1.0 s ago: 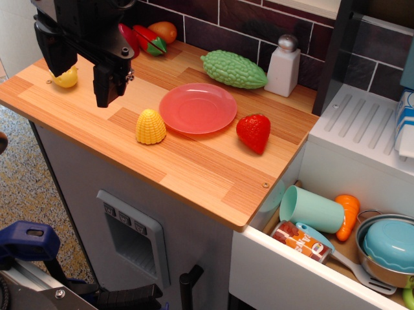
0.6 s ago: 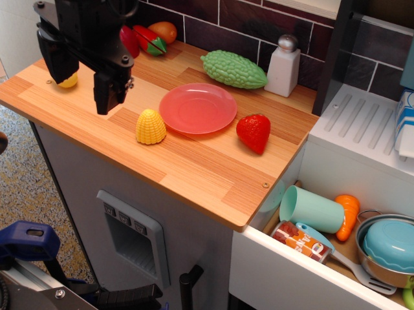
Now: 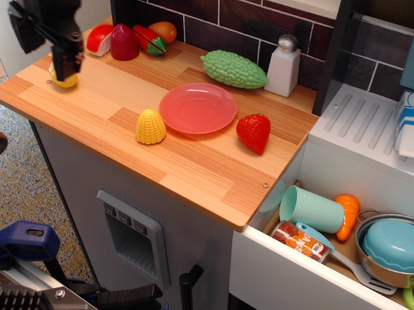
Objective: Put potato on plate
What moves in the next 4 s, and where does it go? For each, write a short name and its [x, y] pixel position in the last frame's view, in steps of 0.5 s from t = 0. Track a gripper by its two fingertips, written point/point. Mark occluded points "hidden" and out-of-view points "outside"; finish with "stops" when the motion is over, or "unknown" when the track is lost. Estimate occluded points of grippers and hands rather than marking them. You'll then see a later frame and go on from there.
yellow toy potato: [63, 73] [63, 73] [63, 73] [63, 73] [63, 73] [63, 73] [61, 72] [102, 42] [164, 67]
black robot gripper: [29, 52]/[61, 80] [27, 53]/[58, 79] [42, 54]/[69, 75] [52, 50]/[78, 69] [54, 53]/[81, 71] [49, 60]/[75, 78] [43, 71]/[69, 86] [85, 39]/[116, 57] [144, 65]/[179, 84]

